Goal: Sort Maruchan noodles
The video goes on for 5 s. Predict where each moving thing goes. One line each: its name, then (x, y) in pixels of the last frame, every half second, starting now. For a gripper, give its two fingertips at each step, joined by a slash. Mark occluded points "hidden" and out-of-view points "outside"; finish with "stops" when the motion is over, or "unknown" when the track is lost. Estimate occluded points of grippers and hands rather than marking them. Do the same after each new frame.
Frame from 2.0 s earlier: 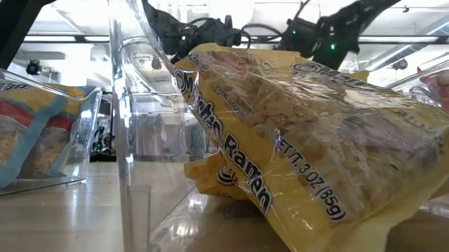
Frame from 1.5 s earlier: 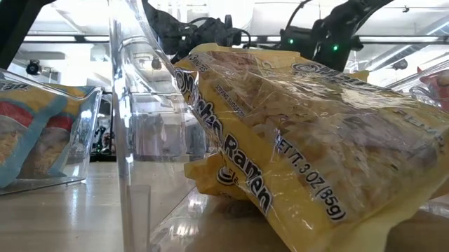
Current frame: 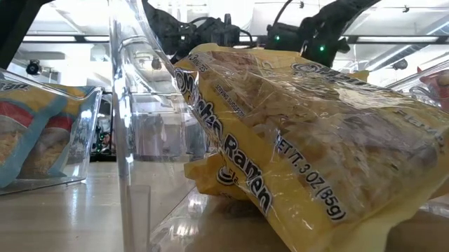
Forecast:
left gripper: (242, 105)/(228, 109) (241, 105)/(227, 109) (240, 105)/(226, 109) (240, 105)/(226, 109) (239, 106)/(225, 109) (238, 108)/(224, 111) (233, 115)/(217, 118) (226, 125)/(208, 128) (221, 134)/(199, 138) (218, 141)/(196, 144) (213, 144)/(195, 147)
right gripper: (295, 113)/(312, 117) (290, 118)/(306, 121) (289, 116)/(303, 119) (293, 110)/(307, 114) (297, 116)/(311, 120) (303, 123)/(317, 127) (310, 129)/(324, 132) (319, 133)/(333, 137) (326, 137)/(340, 140) stops

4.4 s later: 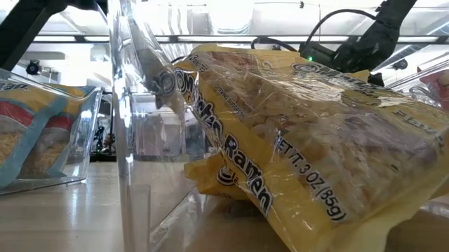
left gripper: (219, 140)/(196, 143) (214, 143)/(194, 146) (210, 145)/(198, 147) stops
right gripper: (326, 137)/(340, 140) (326, 137)/(340, 140) (326, 137)/(340, 140) (324, 134)/(338, 138) (322, 127)/(336, 130) (318, 120)/(332, 123) (316, 122)/(330, 125) (317, 126)/(331, 129) (319, 131)/(333, 135) (317, 134)/(331, 138) (316, 137)/(330, 141)

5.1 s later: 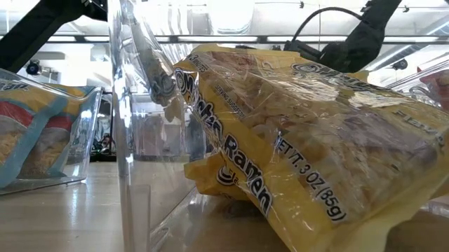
blue and yellow ramen packet: hidden hidden hidden hidden (175, 39) (130, 33) (55, 23) (10, 32) (13, 81) (18, 125) (18, 130)
left gripper: (208, 145)/(200, 147) (208, 145)/(200, 147) (208, 145)/(200, 147) (214, 130)/(206, 132) (184, 52)/(175, 57) outside outside outside outside (53, 19)/(40, 62) (102, 33)/(82, 53)
right gripper: (316, 138)/(330, 141) (312, 138)/(326, 141) (319, 115)/(333, 119) (323, 102)/(340, 105) (338, 111)/(358, 115) (342, 115)/(363, 119) (339, 115)/(360, 119) stops

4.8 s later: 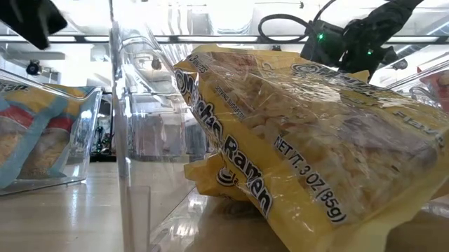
left gripper: (67, 24)/(46, 48) (156, 46)/(137, 59) (229, 44)/(195, 64) (283, 40)/(234, 62) (296, 53)/(245, 67) (279, 70)/(237, 78) (261, 81)/(223, 87) (250, 88)/(213, 93) (247, 90)/(211, 95) stops
right gripper: (337, 115)/(358, 119) (337, 115)/(358, 119) (336, 115)/(357, 118) (332, 114)/(353, 117) (319, 108)/(340, 113) (307, 107)/(328, 113) (307, 116)/(328, 121) (309, 126)/(331, 130) (311, 135)/(332, 139) (310, 136)/(331, 140) (306, 135)/(327, 139)

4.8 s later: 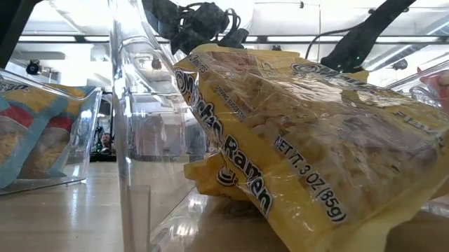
left gripper: (246, 91)/(210, 95) (244, 93)/(210, 97) (237, 104)/(207, 107) (234, 113)/(206, 117) (230, 122)/(205, 126) (227, 131)/(206, 135) (223, 137)/(208, 140) (220, 137)/(211, 140) stops
right gripper: (307, 134)/(328, 138) (305, 137)/(326, 140) (305, 139)/(326, 142) (305, 140)/(324, 144) (305, 142)/(323, 145) (305, 141)/(321, 144) (306, 140)/(319, 143) (307, 140)/(318, 143) (309, 140)/(320, 143) (313, 140)/(324, 143) (319, 139)/(330, 143)

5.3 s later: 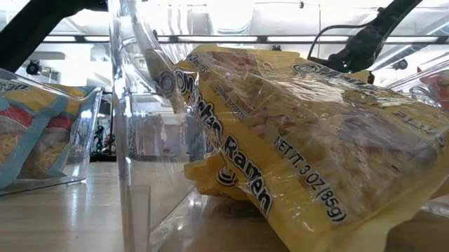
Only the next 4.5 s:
left gripper: (221, 139)/(213, 141) (222, 139)/(215, 141) (223, 139)/(215, 141) (223, 135)/(215, 138) (215, 110)/(207, 113) (192, 58)/(182, 60) outside outside outside outside
right gripper: (323, 139)/(333, 142) (323, 139)/(333, 142) (327, 130)/(339, 134) (335, 120)/(350, 123) (344, 122)/(361, 126) (344, 123)/(362, 127) (347, 127)/(365, 131) stops

